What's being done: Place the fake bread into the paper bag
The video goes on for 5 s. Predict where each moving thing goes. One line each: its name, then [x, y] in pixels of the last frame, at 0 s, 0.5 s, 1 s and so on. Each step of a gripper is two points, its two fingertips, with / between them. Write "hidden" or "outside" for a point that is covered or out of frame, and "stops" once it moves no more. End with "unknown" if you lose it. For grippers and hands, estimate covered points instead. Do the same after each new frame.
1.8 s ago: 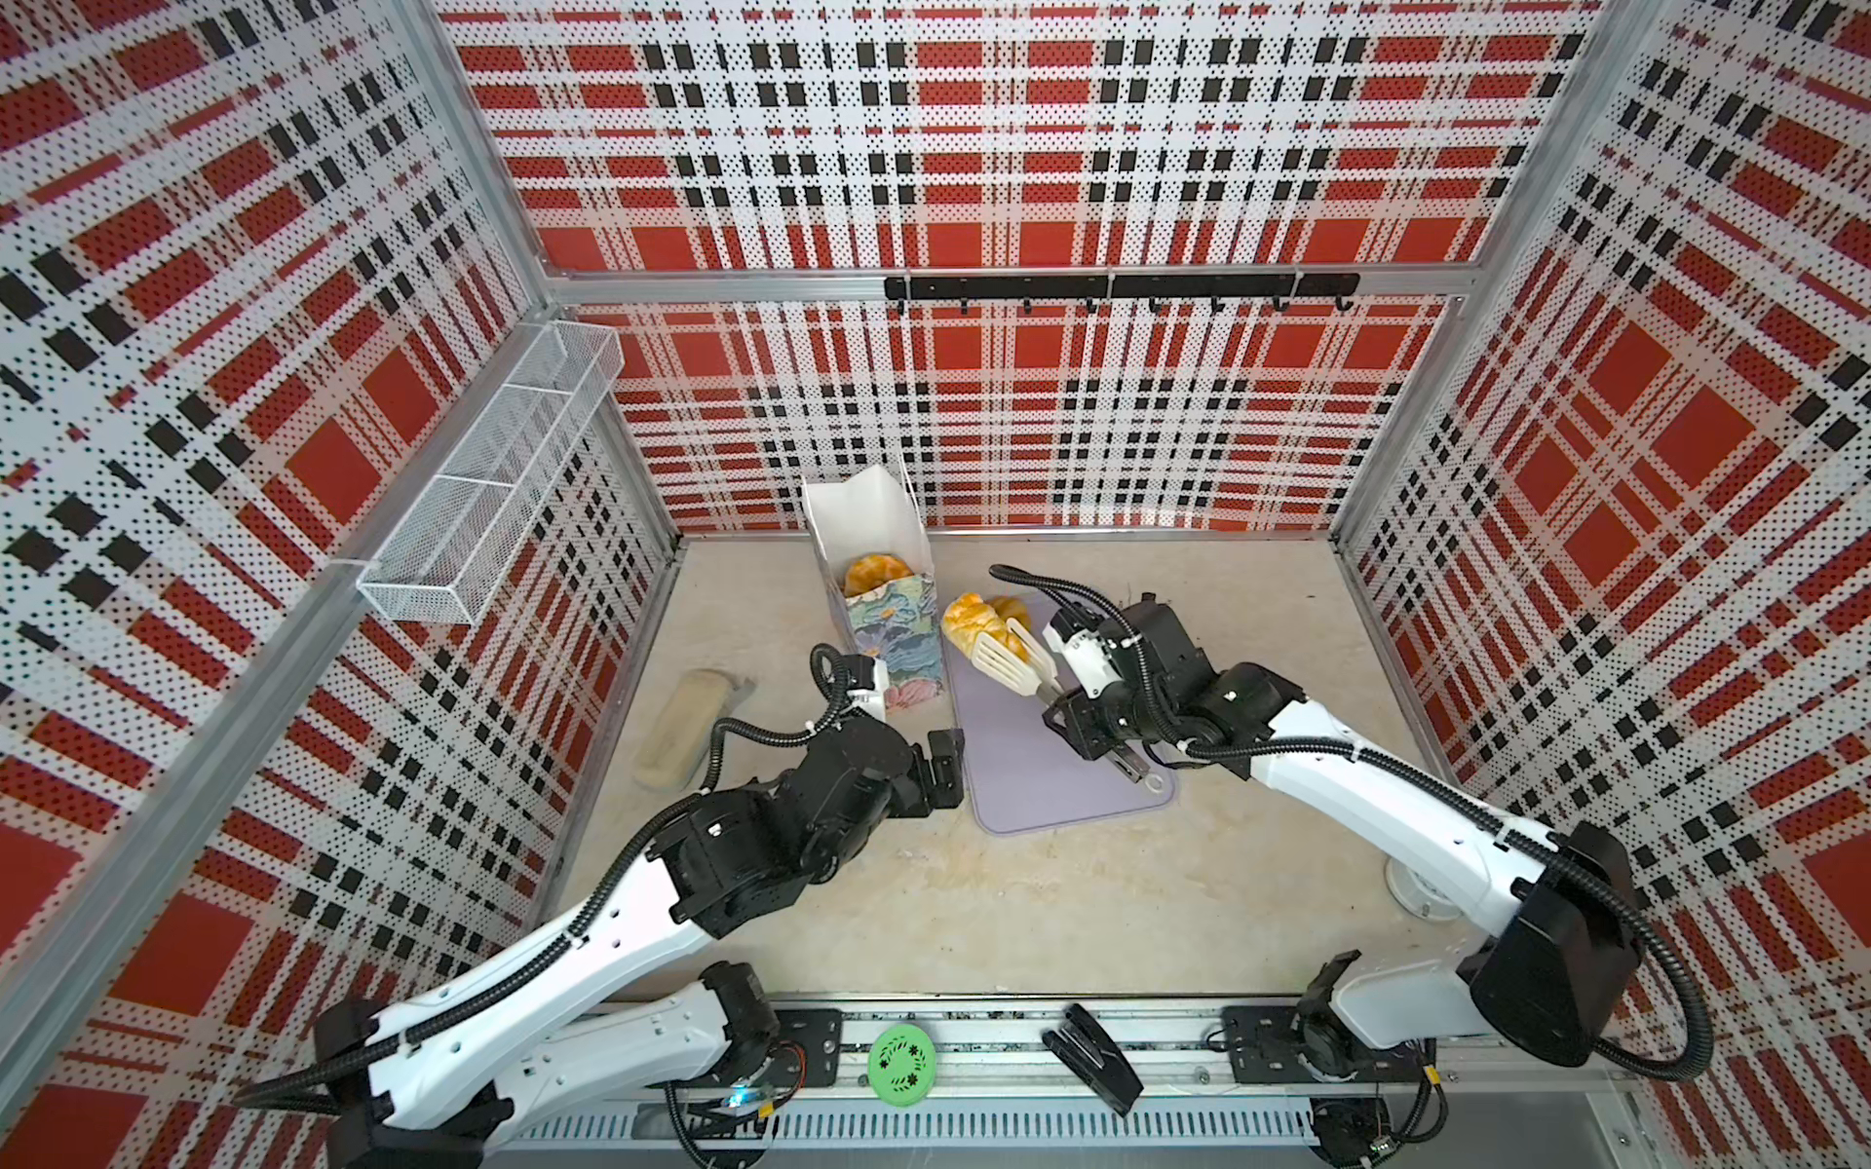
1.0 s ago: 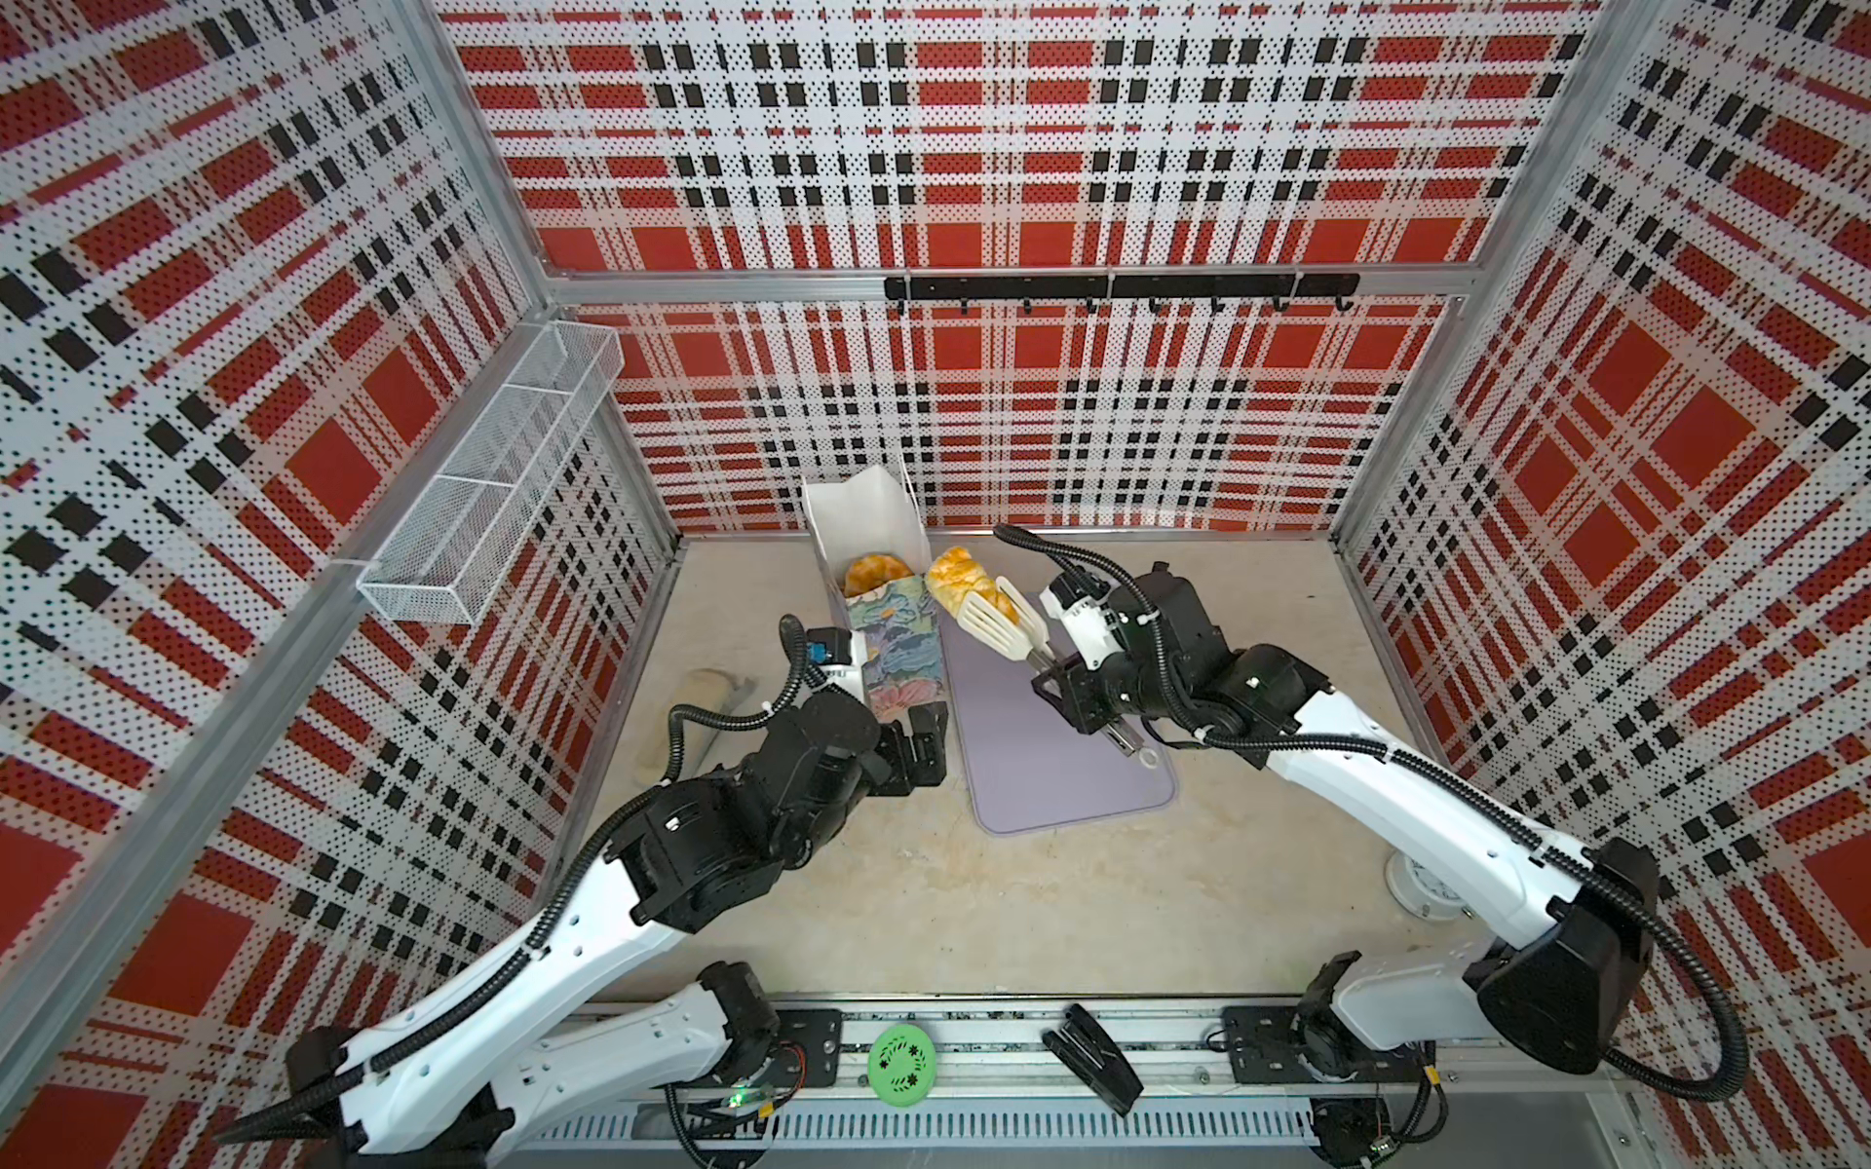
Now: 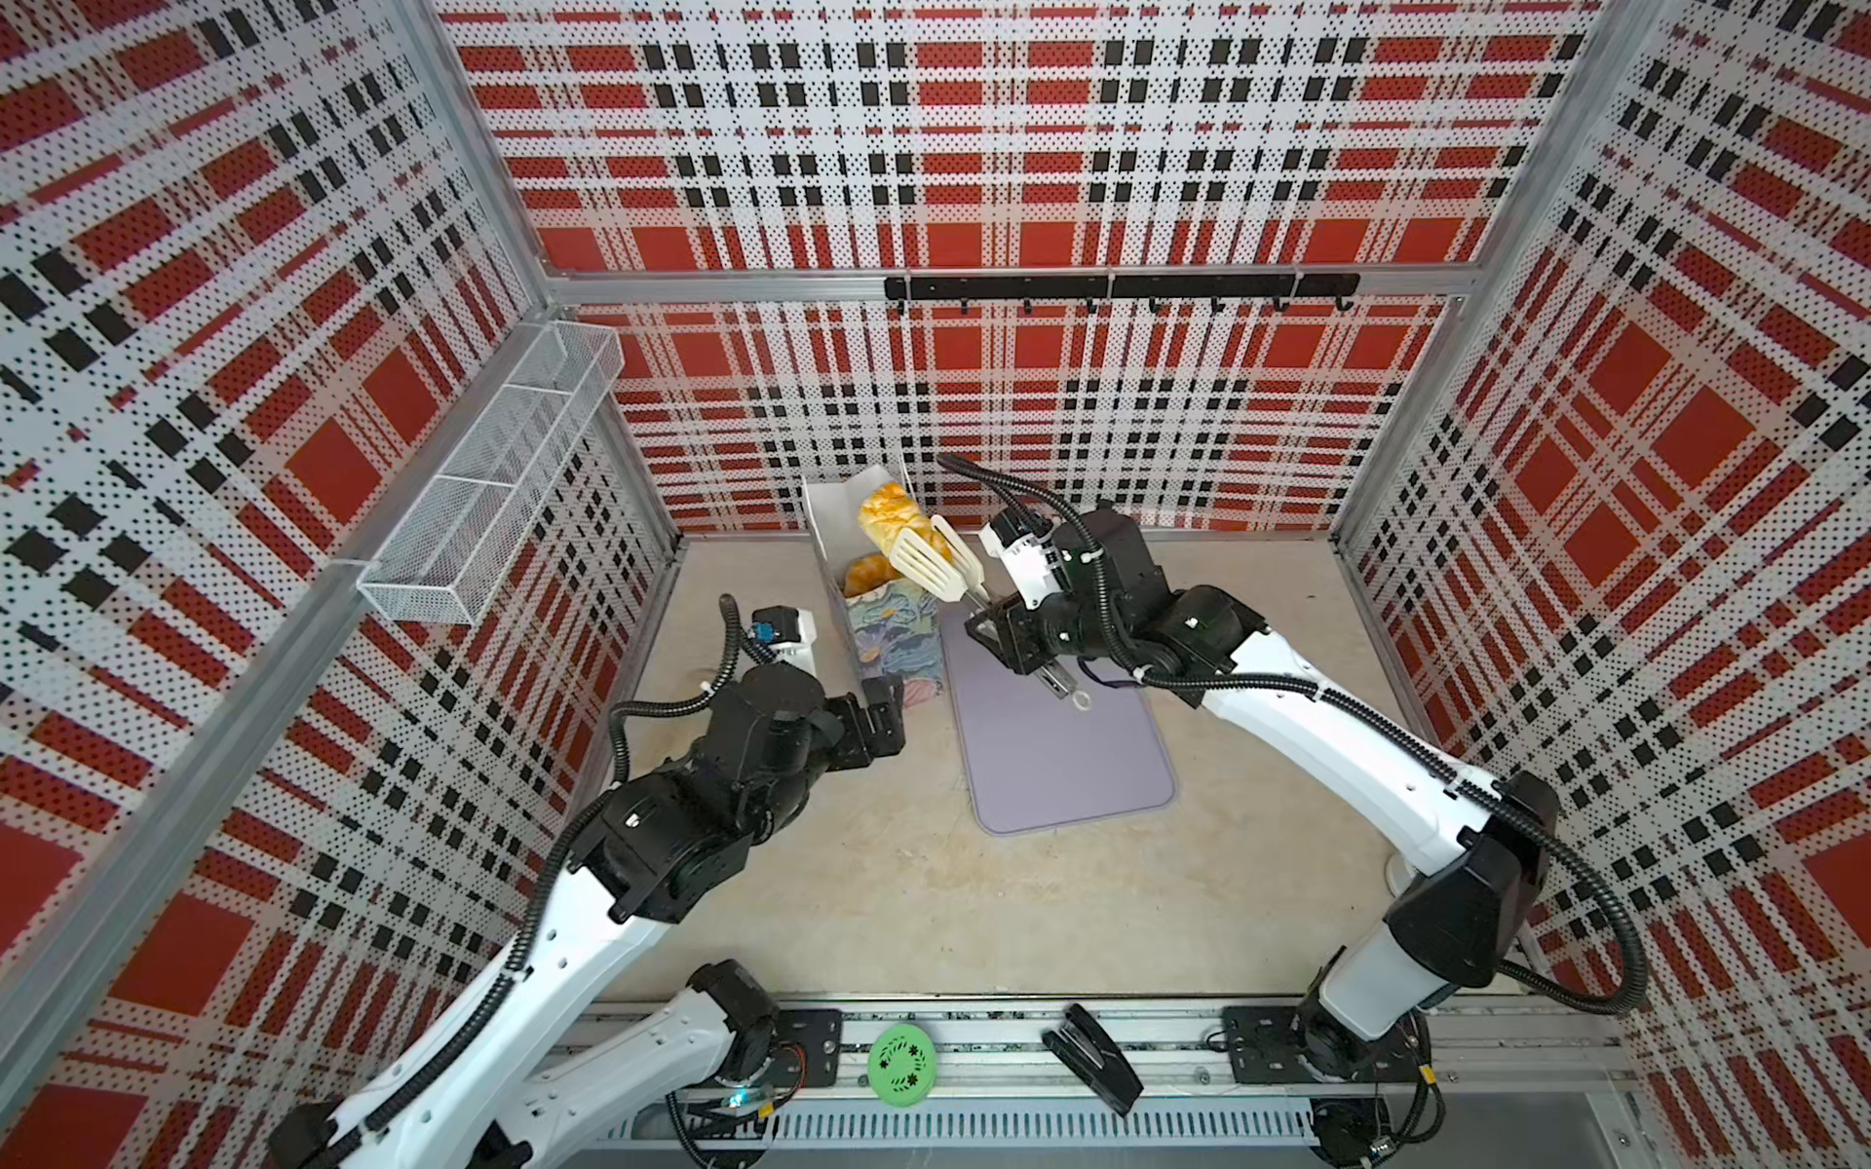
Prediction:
golden flaky pastry: [898, 520] [874, 506] [868, 500] [874, 573] [885, 577] stops
white-tipped tongs: [988, 620] [962, 599] [950, 587] [950, 579] [1000, 608] [1055, 645] [1082, 679] [1082, 690] [1072, 697] [1063, 689] [1056, 679]
robot's left gripper: [816, 693]/[898, 682] [801, 691]/[882, 676] [797, 699]/[878, 683] [805, 701]/[885, 686] [808, 707]/[887, 692] [828, 730]/[907, 721] [848, 757]/[926, 748] [878, 780]/[955, 773] [896, 781]/[972, 775] stops
robot's right gripper: [968, 630]/[989, 618] [942, 609]/[963, 598] [928, 599]/[952, 589] [924, 597]/[961, 580] [954, 617]/[993, 595] [1041, 655]/[1082, 633] [1069, 698]/[1109, 676] [1071, 711]/[1109, 691] [1062, 711]/[1099, 694] [1053, 708]/[1089, 691] [1037, 683]/[1071, 667]

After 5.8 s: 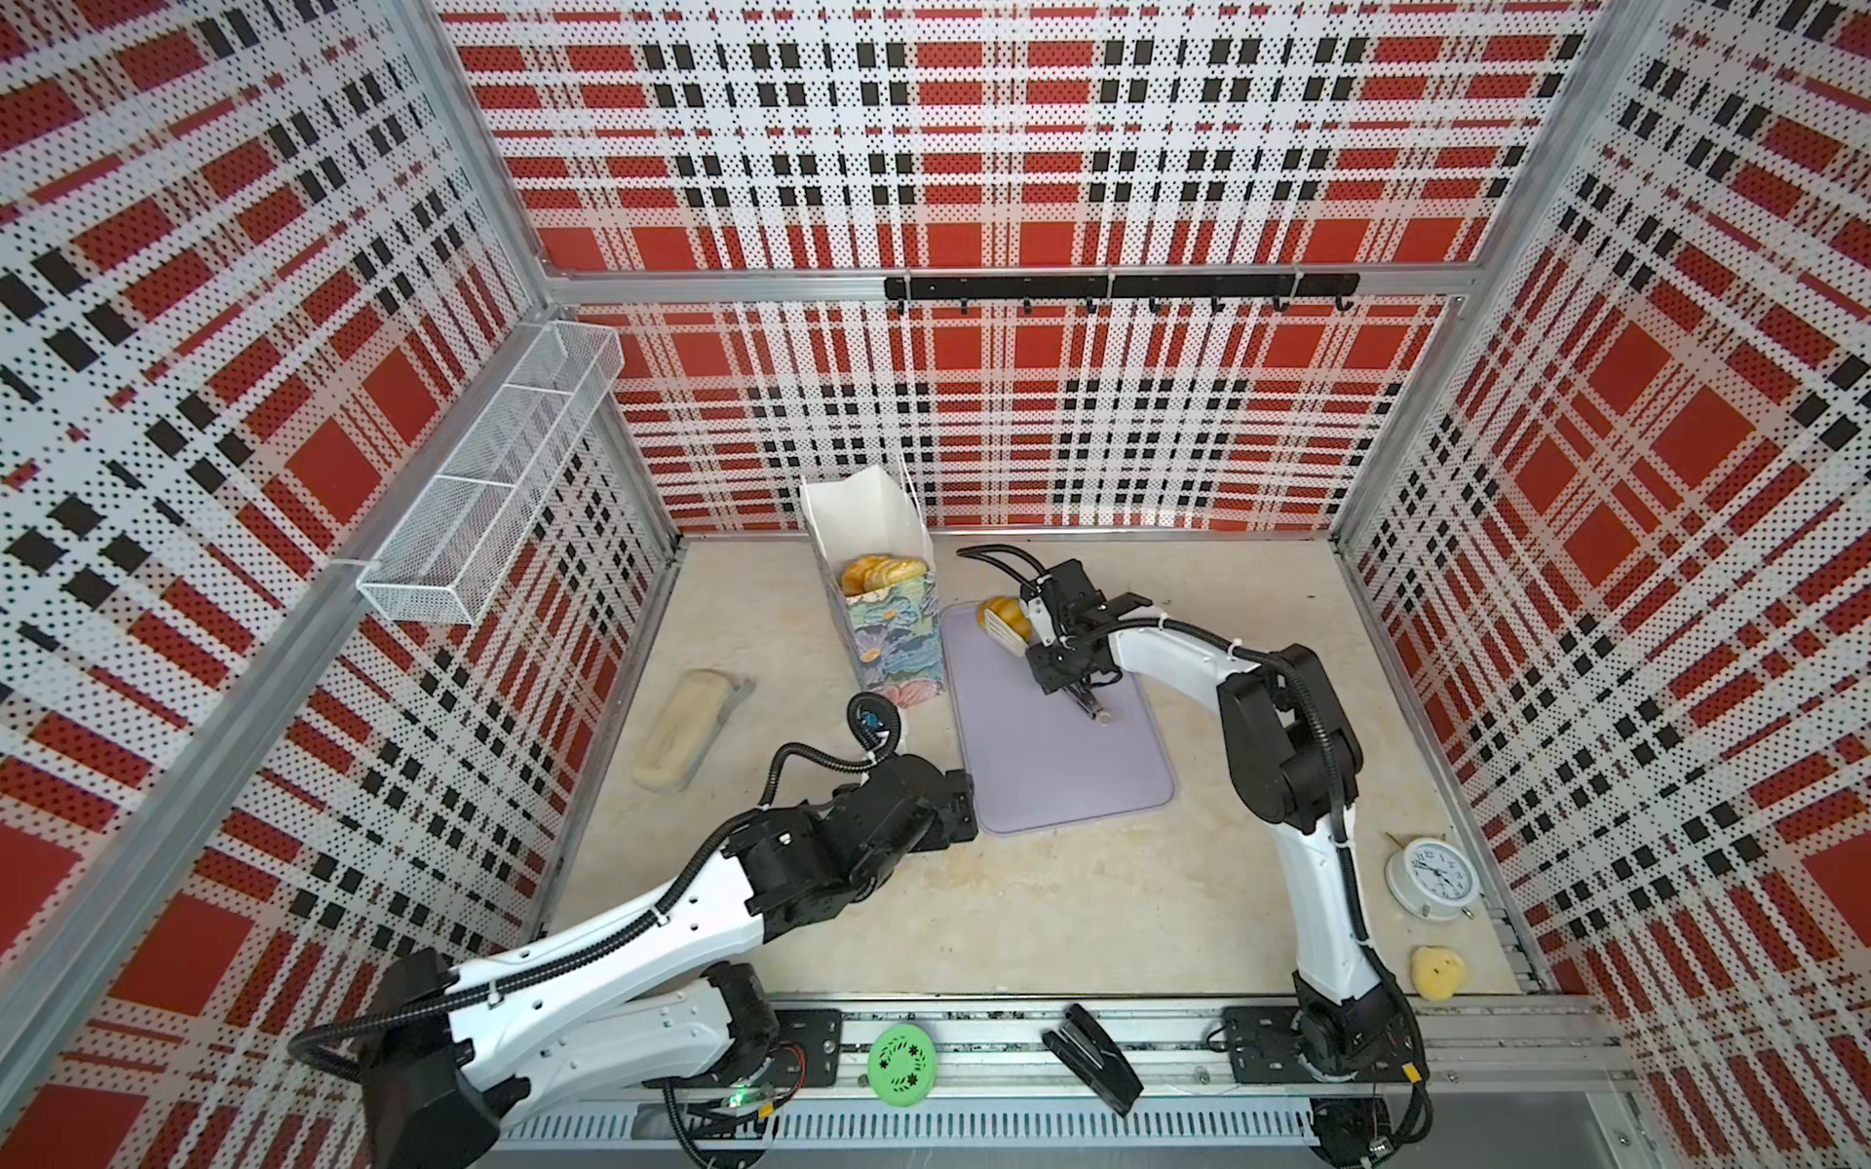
yellow croissant: [1003, 617] [1006, 624] [1016, 634] [1021, 634] [1019, 629] [1000, 631] [988, 618] [974, 584] [940, 548] [889, 524] [866, 511]
white-tipped tongs: [1047, 663] [1057, 676] [1070, 690] [1078, 696] [1079, 697] [1069, 703] [1061, 697] [1050, 669] [1021, 639] [974, 609] [949, 590]
robot's left gripper: [894, 791]/[970, 783] [895, 791]/[971, 783] [903, 783]/[979, 778] [911, 765]/[989, 761] [914, 749]/[994, 747] [903, 738]/[985, 737] [881, 721]/[964, 719] [866, 702]/[950, 700] [837, 690]/[921, 684] [809, 685]/[892, 673] [776, 695]/[857, 676]
robot's right gripper: [1036, 675]/[1060, 663] [1046, 688]/[1064, 679] [1063, 703]/[1081, 695] [1069, 707]/[1088, 699] [1066, 707]/[1084, 700] [1052, 712]/[1071, 704] [1041, 705]/[1060, 697] [1032, 677]/[1050, 669] [1004, 641]/[1023, 632] [954, 625]/[973, 615] [920, 597]/[941, 589]

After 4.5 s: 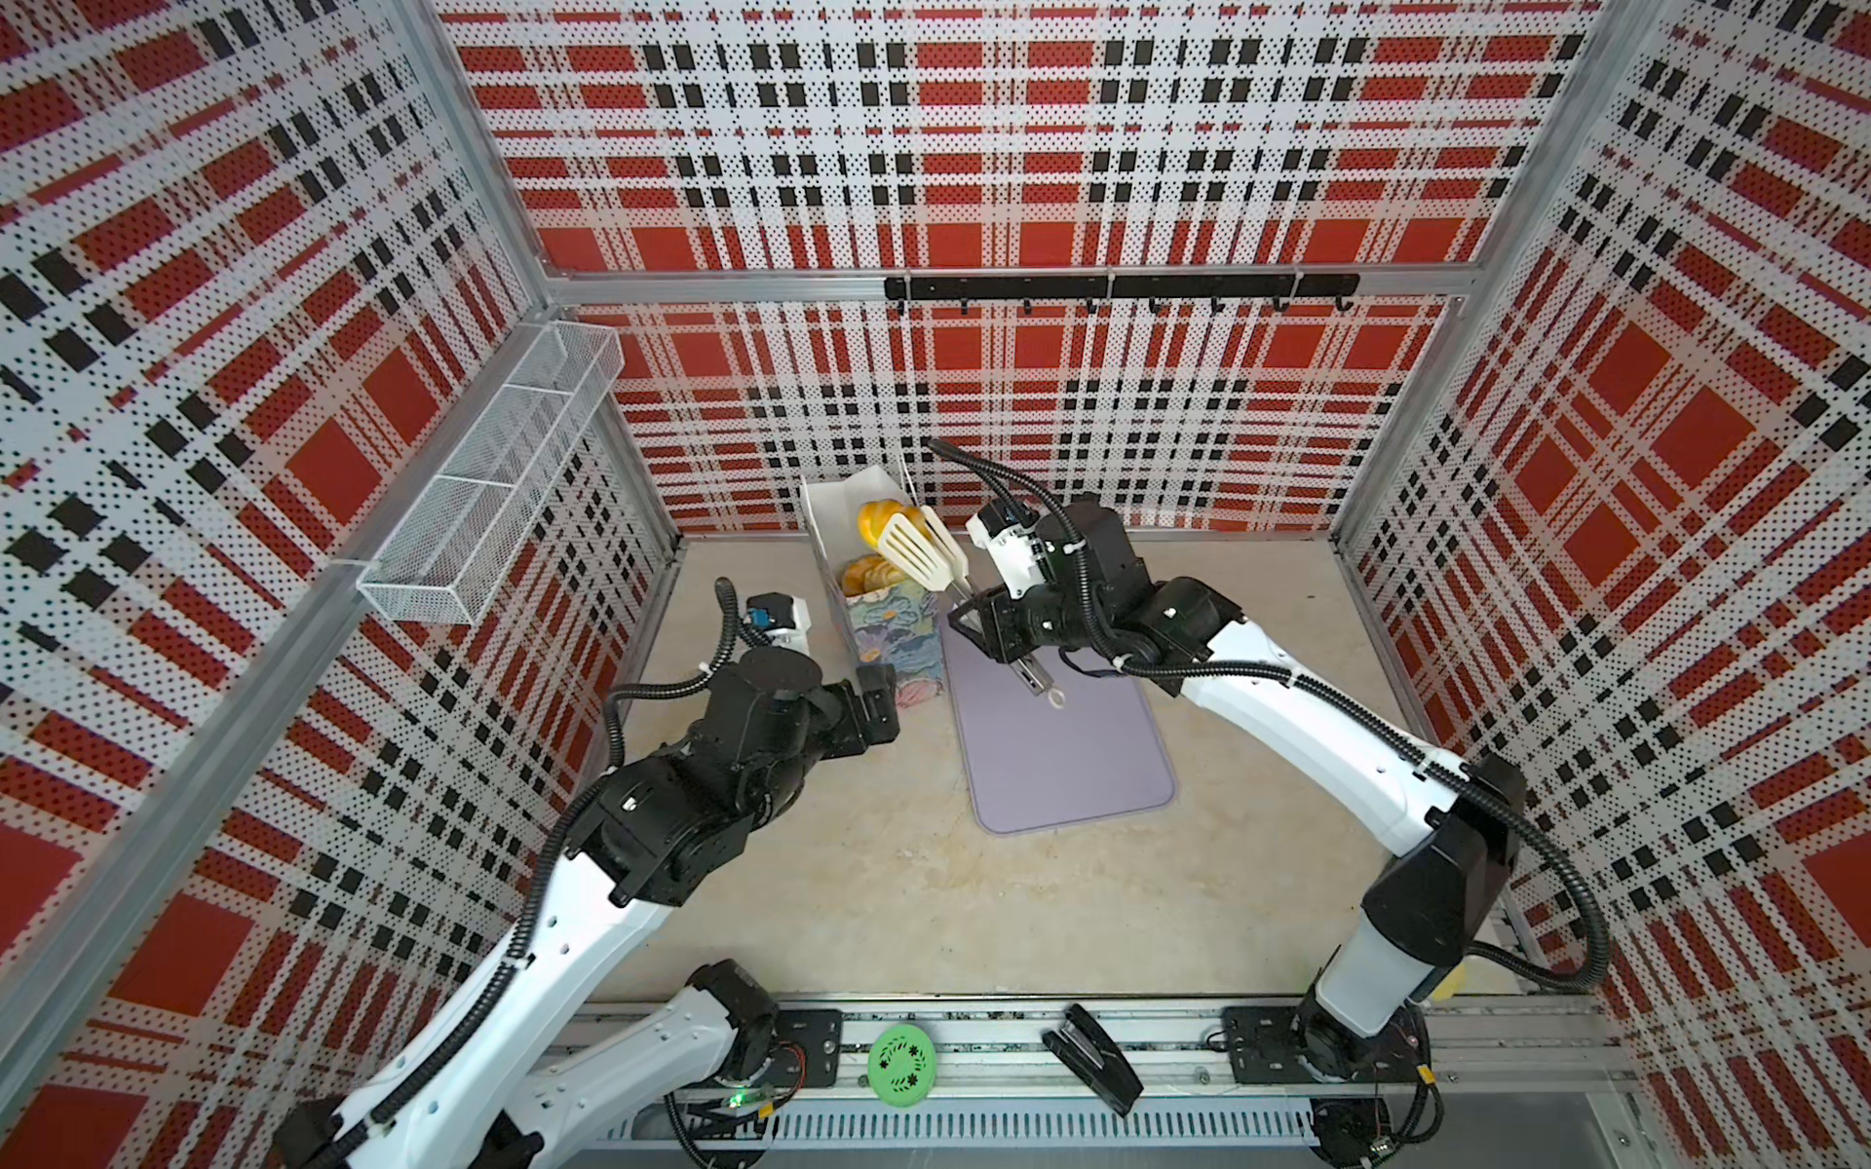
yellow croissant: [886, 523] [865, 511] [863, 514] [868, 562] stops
white-tipped tongs: [971, 608] [948, 589] [938, 577] [941, 576] [974, 584] [1040, 601] [1125, 635] [1183, 674] [1211, 706] stops
robot's left gripper: [807, 685]/[890, 673] [775, 696]/[856, 677] [778, 714]/[857, 695] [786, 720]/[864, 701] [790, 728]/[867, 709] [801, 734]/[880, 717] [843, 728]/[922, 720] [859, 731]/[939, 725] [855, 748]/[933, 740] [850, 757]/[928, 748] [844, 762]/[921, 751]
robot's right gripper: [951, 622]/[970, 613] [919, 597]/[941, 588] [914, 600]/[945, 588] [910, 592]/[948, 575] [939, 597]/[979, 578] [1010, 612]/[1051, 594] [1087, 640]/[1132, 625] [1187, 694]/[1235, 694] [1197, 711]/[1243, 719] stops

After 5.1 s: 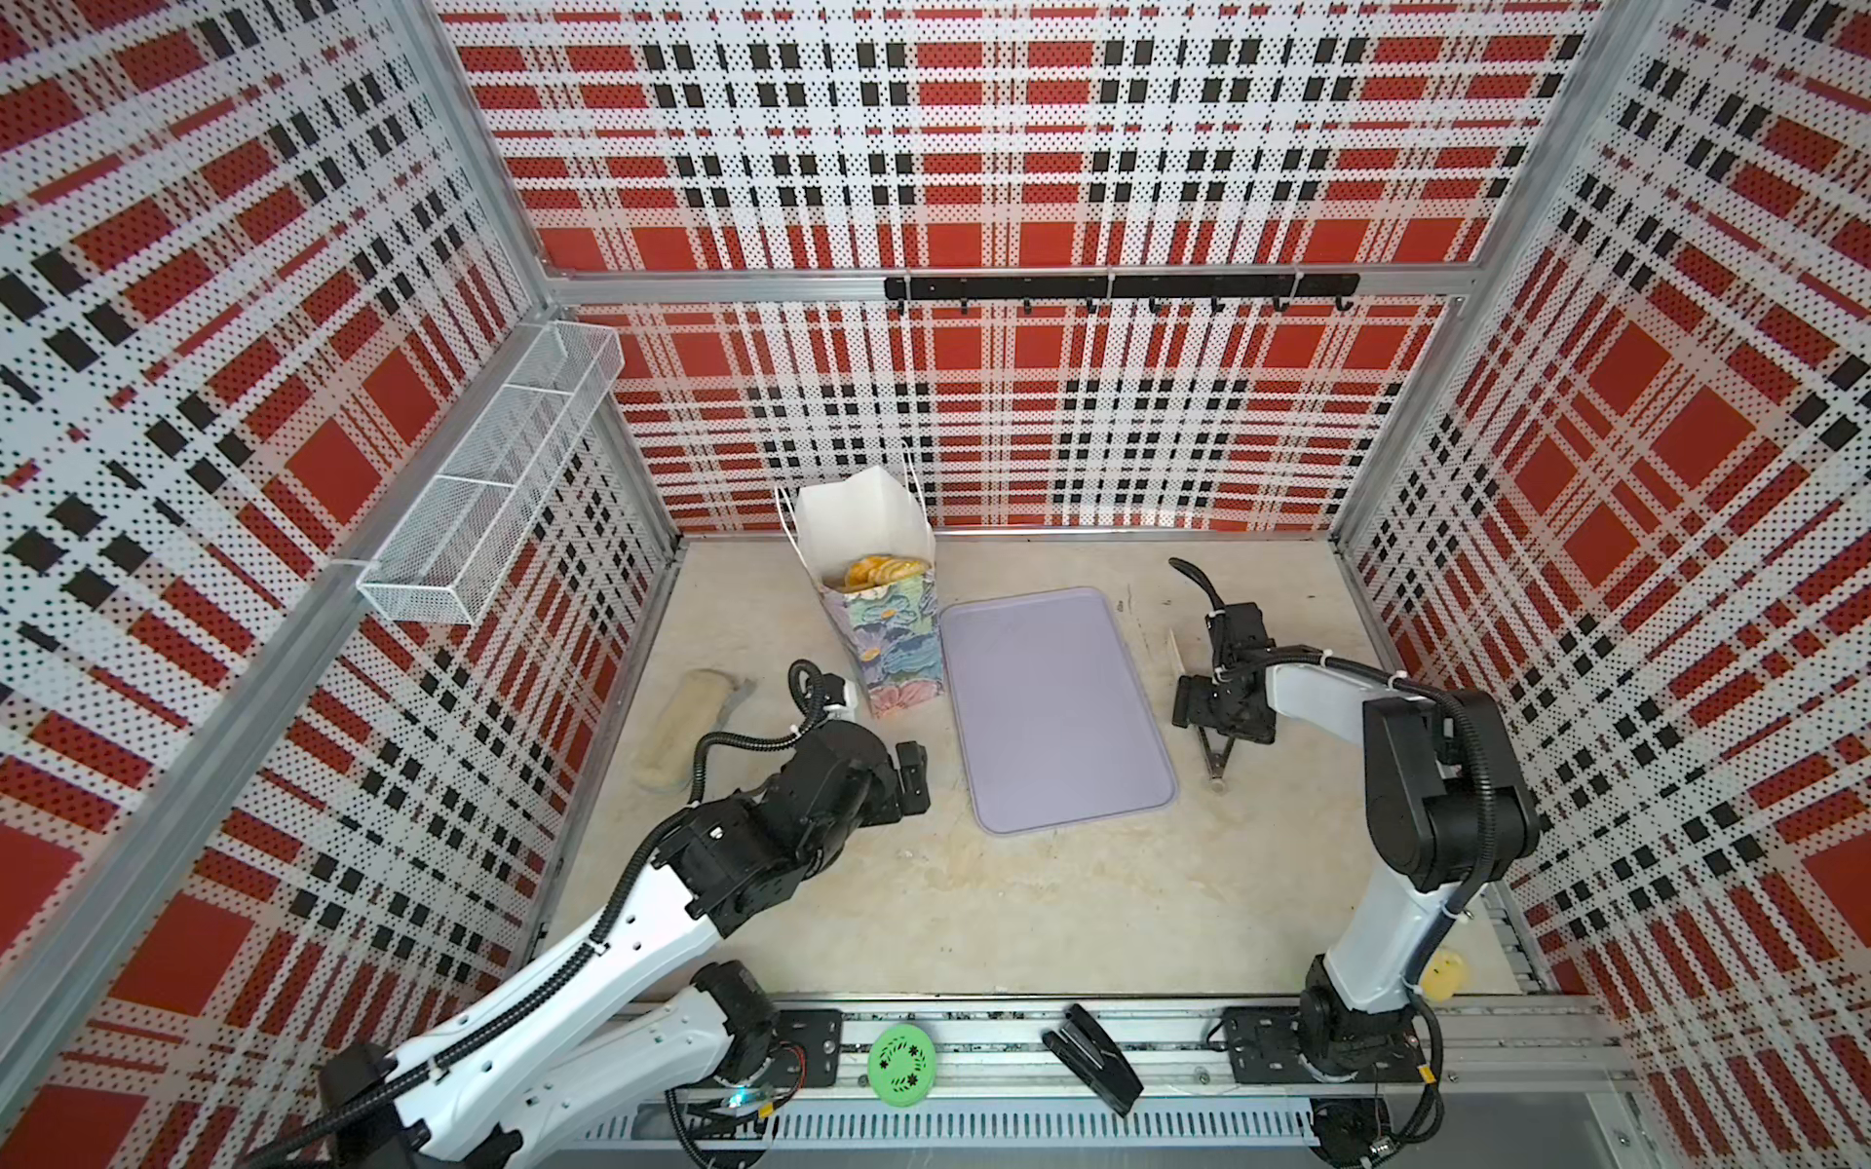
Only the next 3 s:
robot's left gripper: [844, 764]/[921, 753] [839, 769]/[915, 756] [816, 761]/[895, 746] [777, 717]/[857, 712] [728, 711]/[801, 704] [745, 685]/[816, 680] [745, 683]/[815, 677]
robot's right gripper: [1185, 714]/[1241, 726] [1191, 708]/[1258, 719] [1224, 704]/[1298, 706] [1221, 688]/[1293, 690] stops

